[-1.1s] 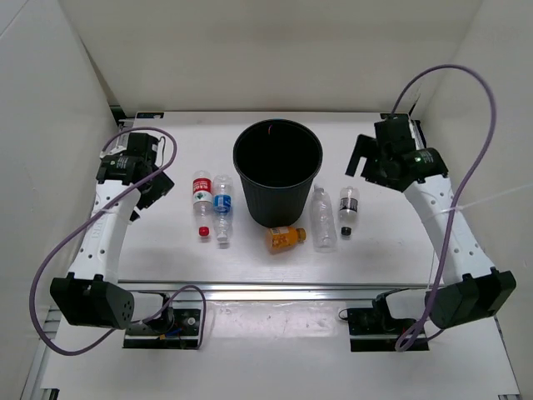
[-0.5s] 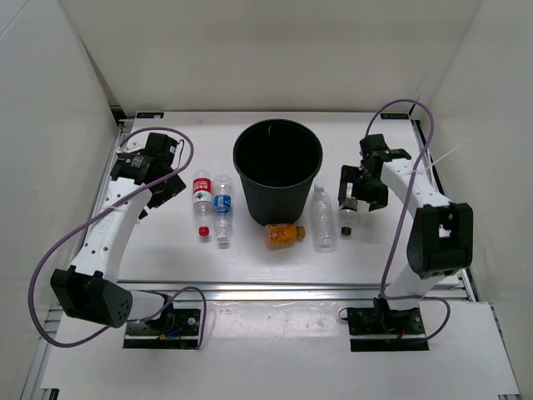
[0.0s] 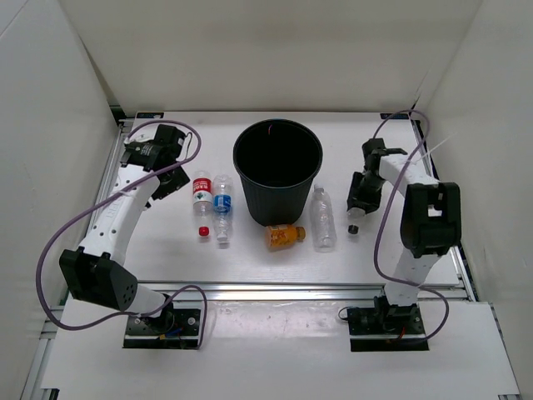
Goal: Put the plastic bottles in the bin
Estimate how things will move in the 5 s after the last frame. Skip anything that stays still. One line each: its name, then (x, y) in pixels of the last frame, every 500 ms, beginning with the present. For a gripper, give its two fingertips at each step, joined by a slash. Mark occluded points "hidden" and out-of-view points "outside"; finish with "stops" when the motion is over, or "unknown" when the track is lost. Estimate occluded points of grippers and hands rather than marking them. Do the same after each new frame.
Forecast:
small bottle with black label: (357, 209) (326, 138) (277, 160) hidden (270, 186) (270, 186) (270, 186) hidden hidden hidden hidden
bottle with red label: (202, 202) (202, 202) (201, 203) (194, 200) (189, 179) (209, 118) (292, 147) (267, 177) stops
clear unlabelled bottle: (322, 218) (322, 218) (322, 218) (322, 218) (322, 218) (322, 218) (322, 218) (323, 218) (329, 212) (351, 127) (288, 139)
robot's left gripper: (148, 205)/(175, 189) (154, 218)/(179, 201) (171, 208)/(194, 192) (186, 214)/(210, 204) (180, 183)/(196, 173) (204, 114)/(221, 100) (263, 138)/(292, 130) (168, 166)/(195, 147) (166, 219)/(187, 198) (175, 220)/(193, 198) (195, 211)/(216, 194)
robot's right gripper: (350, 210)/(364, 214) (326, 99)/(348, 101) (287, 138)/(315, 135) (305, 144)/(335, 141) (311, 148)/(342, 144) (310, 147)/(341, 145) (342, 147)/(374, 155) (325, 202)/(350, 212) (319, 217)/(332, 222) (342, 128)/(357, 136) (284, 116)/(311, 118)

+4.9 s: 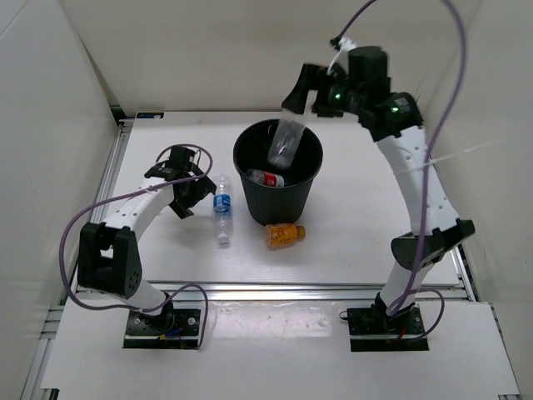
clear unlabelled bottle: (289, 133) (282, 163) (281, 163) (284, 164) (291, 166) (291, 165) stops
bottle with blue label: (222, 209) (222, 212) (210, 201) (217, 147) (271, 168) (281, 178) stops
orange bottle: (285, 234) (285, 234) (285, 234) (285, 234) (285, 234) (285, 234) (285, 234) (285, 234) (279, 241) (274, 249) (276, 194)
robot's left gripper: (193, 212)/(213, 194) (210, 213)/(231, 199) (198, 197)/(213, 187) (210, 95)/(229, 83) (224, 129)/(256, 122) (152, 200)/(177, 181) (142, 220)/(165, 199) (141, 229)/(165, 209) (139, 231)/(165, 212) (136, 233)/(162, 213) (135, 228)/(159, 205)
robot's right gripper: (285, 103)/(312, 105) (315, 113)/(344, 117) (322, 120)/(352, 125) (320, 124)/(349, 129) (333, 128)/(363, 136) (325, 169)/(353, 172) (281, 252)/(294, 223) (269, 252)/(278, 225) (277, 243)/(289, 222) (273, 264)/(282, 248) (257, 212)/(273, 193)

